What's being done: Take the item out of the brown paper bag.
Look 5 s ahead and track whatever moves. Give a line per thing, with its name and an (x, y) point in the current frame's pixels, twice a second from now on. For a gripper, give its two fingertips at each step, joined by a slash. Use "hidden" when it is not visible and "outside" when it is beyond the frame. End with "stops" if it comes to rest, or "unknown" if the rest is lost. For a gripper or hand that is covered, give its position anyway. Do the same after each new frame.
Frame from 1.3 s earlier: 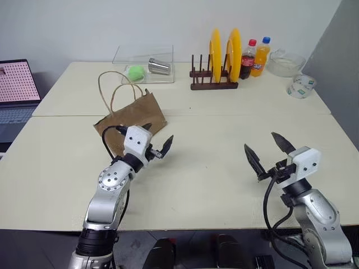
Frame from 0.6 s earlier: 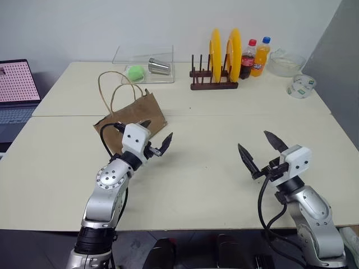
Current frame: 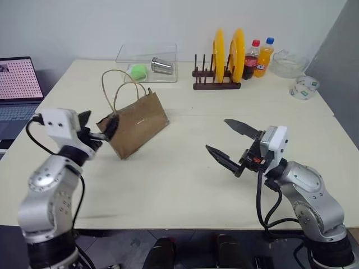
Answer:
brown paper bag: (133, 122) (131, 122) (129, 121) (126, 120) (153, 117) (180, 114) (198, 113) (200, 111) (197, 109) (194, 109) (192, 109)
left gripper: (91, 111)/(118, 114) (100, 99)/(118, 102) (110, 87)/(118, 89) (117, 74)/(117, 76) (153, 69)/(154, 72) (190, 65)/(190, 68) (209, 70)/(210, 72) (209, 66)/(209, 69) (203, 62)/(205, 67) (190, 59)/(198, 73) (178, 57)/(190, 78)
right gripper: (205, 145)/(224, 120) (199, 151)/(216, 123) (193, 156)/(208, 126) (189, 161)/(202, 129) (203, 161)/(220, 134) (216, 161)/(239, 139) (221, 160)/(247, 141) (215, 156)/(241, 137) (207, 153)/(232, 133) (203, 147)/(227, 127) (199, 141)/(223, 121)

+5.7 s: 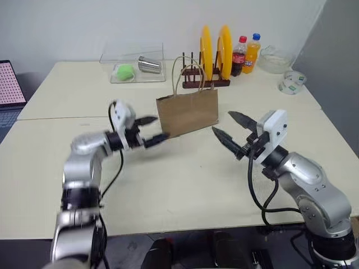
brown paper bag: (188, 110) (196, 111) (196, 111) (196, 108) (193, 108) (190, 108) (186, 109) (187, 118) (190, 139) (193, 143) (194, 141)
left gripper: (158, 118)/(171, 134) (176, 141)/(191, 157) (181, 136)/(195, 150) (172, 122)/(185, 134) (171, 127)/(186, 144) (163, 118)/(181, 137) (154, 118)/(173, 137) (149, 124)/(166, 145) (158, 124)/(169, 152) (176, 145)/(175, 174) (190, 146)/(187, 168)
right gripper: (212, 127)/(228, 112) (218, 124)/(219, 122) (214, 138)/(215, 136) (214, 146)/(215, 144) (227, 107)/(228, 105) (226, 82)/(228, 80) (209, 94)/(210, 92) (208, 120)/(209, 118) (214, 134)/(214, 132) (214, 177)/(219, 161) (209, 187)/(214, 170)

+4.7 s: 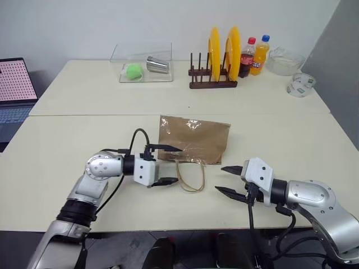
brown paper bag: (194, 142) (194, 140) (194, 137) (195, 132) (196, 128) (197, 126) (197, 128) (197, 127) (196, 128) (194, 129) (192, 130)
white plastic bottle: hidden hidden hidden hidden (193, 131) (193, 129) (193, 130) (193, 129) (190, 133) (186, 139) (182, 144)
left gripper: (183, 150)/(179, 179) (195, 143)/(192, 161) (206, 136)/(206, 142) (211, 112)/(211, 114) (209, 77)/(210, 79) (214, 67)/(215, 69) (218, 74)/(218, 76) (218, 70)/(219, 72) (215, 69)/(215, 71) (210, 69)/(210, 72) (205, 69)/(205, 72)
right gripper: (215, 187)/(220, 169) (204, 187)/(209, 171) (194, 188)/(198, 173) (192, 184)/(193, 178) (196, 181)/(197, 176) (200, 174)/(204, 164) (206, 186)/(209, 174) (192, 150)/(198, 134) (185, 144)/(191, 127) (183, 148)/(187, 132) (179, 152)/(183, 136)

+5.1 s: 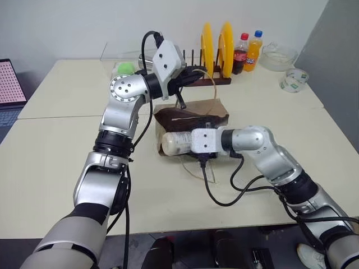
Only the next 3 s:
brown paper bag: (191, 128) (188, 120) (188, 120) (188, 120) (189, 119) (189, 114) (187, 108)
white plastic bottle: (180, 143) (196, 91) (269, 108) (263, 120) (259, 126) (260, 121) (258, 114)
left gripper: (205, 69)/(205, 72) (204, 71)/(204, 73) (202, 72)/(202, 75) (203, 73)/(203, 75) (203, 68)/(203, 70) (195, 55)/(198, 66) (179, 43)/(190, 69)
right gripper: (179, 153)/(182, 135) (191, 117)/(200, 86) (266, 118)/(272, 101) (261, 130)/(266, 112) (245, 144)/(255, 123) (217, 147)/(237, 126) (205, 138)/(228, 117)

